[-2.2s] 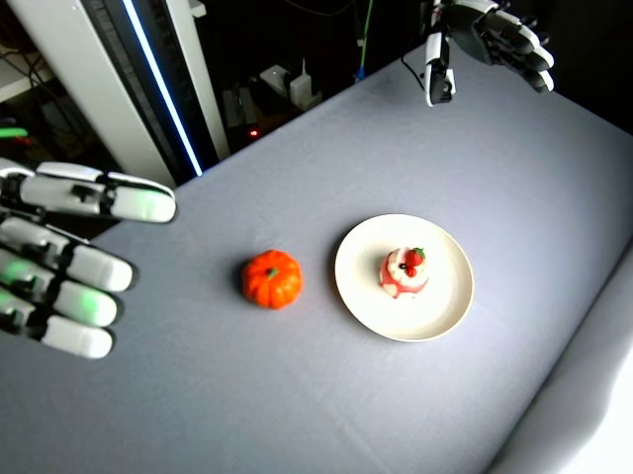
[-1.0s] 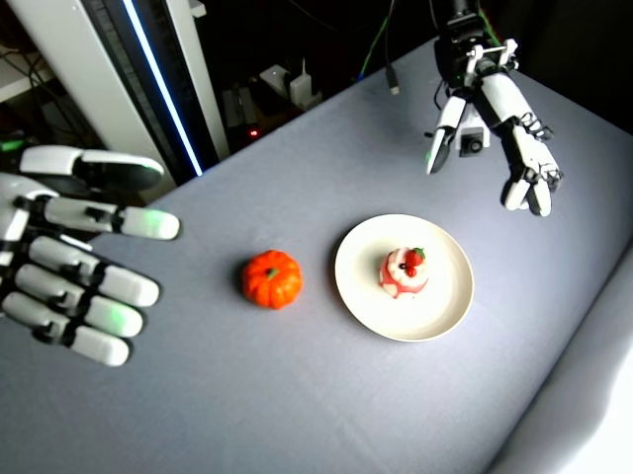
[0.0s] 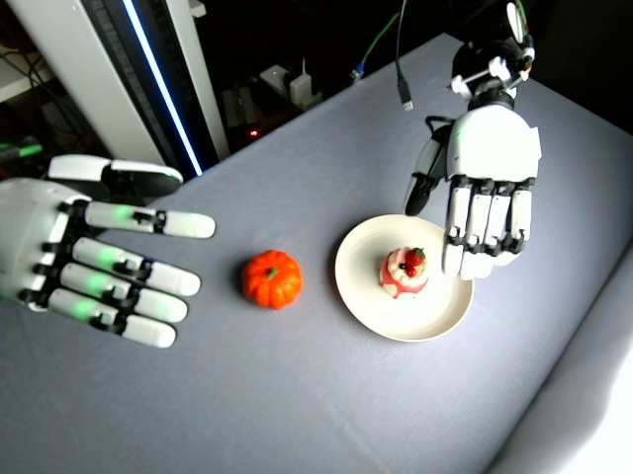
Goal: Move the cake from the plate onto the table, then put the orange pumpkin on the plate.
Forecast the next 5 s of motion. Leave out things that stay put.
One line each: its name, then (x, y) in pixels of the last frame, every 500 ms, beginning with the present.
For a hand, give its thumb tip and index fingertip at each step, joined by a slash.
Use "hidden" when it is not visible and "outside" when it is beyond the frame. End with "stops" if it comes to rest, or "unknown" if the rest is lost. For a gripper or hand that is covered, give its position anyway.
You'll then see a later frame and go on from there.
strawberry cake: (404, 273) (404, 276) (405, 278) (419, 254) (447, 211) (461, 178) (452, 191) (444, 204) stops
left robot hand: (178, 181)/(211, 227) (178, 181)/(212, 228) (178, 181)/(213, 228) (179, 182)/(215, 227) (180, 184)/(217, 229) (182, 183)/(221, 231) (180, 179)/(220, 228) (177, 176)/(218, 226) (180, 190)/(223, 239) (198, 215)/(259, 269) (228, 236)/(306, 298)
right robot hand: (411, 212)/(451, 274) (399, 236)/(432, 297) (386, 260)/(412, 320) (406, 244)/(424, 286) (430, 202)/(456, 241) (445, 165)/(471, 204) (432, 177)/(469, 218) (418, 189)/(467, 231) (435, 159)/(507, 188) (471, 113)/(557, 123) (474, 101)/(552, 114)

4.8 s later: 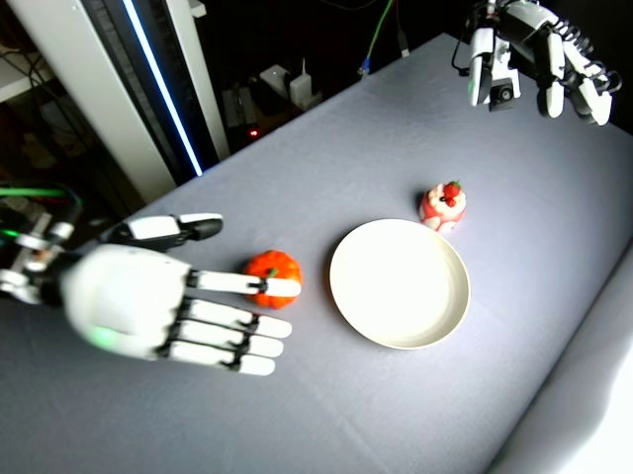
orange pumpkin: (272, 279) (278, 281) (288, 283) (292, 274) (287, 264) (292, 253) (319, 235) (347, 234) (375, 232) (389, 236) (390, 244)
left robot hand: (219, 224)/(297, 288) (243, 253)/(320, 312) (260, 266)/(331, 319) (267, 254)/(333, 299) (265, 243)/(327, 282) (270, 236)/(328, 270) (296, 219)/(355, 245) (326, 218)/(386, 241) (356, 218)/(418, 237) (372, 221)/(434, 238) (378, 223)/(441, 236)
right robot hand: (475, 103)/(552, 115) (473, 98)/(551, 114) (466, 102)/(542, 119) (462, 107)/(531, 127) (459, 111)/(530, 130) (452, 117)/(530, 131) (446, 123)/(524, 133) (440, 127)/(526, 130) (434, 132)/(528, 127) (433, 133)/(542, 137) (435, 133)/(559, 151)

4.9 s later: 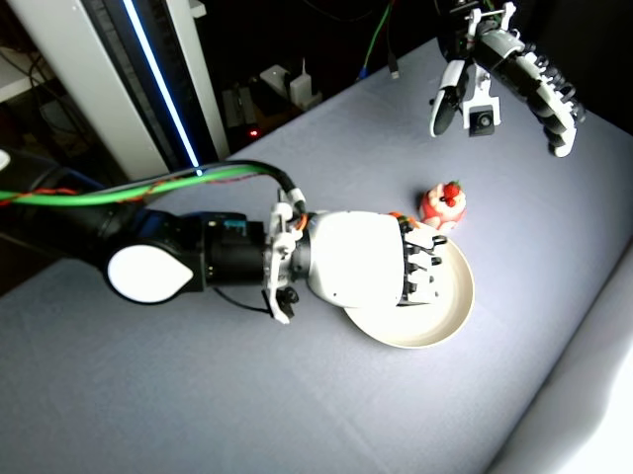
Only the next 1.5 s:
orange pumpkin: (393, 241) (379, 256) (368, 269) (368, 269)
left robot hand: (378, 225)/(440, 241) (379, 216)/(447, 216) (369, 211)/(443, 200) (321, 217)/(408, 212)
right robot hand: (435, 133)/(560, 152) (435, 132)/(557, 148) (438, 125)/(559, 137) (451, 102)/(580, 103)

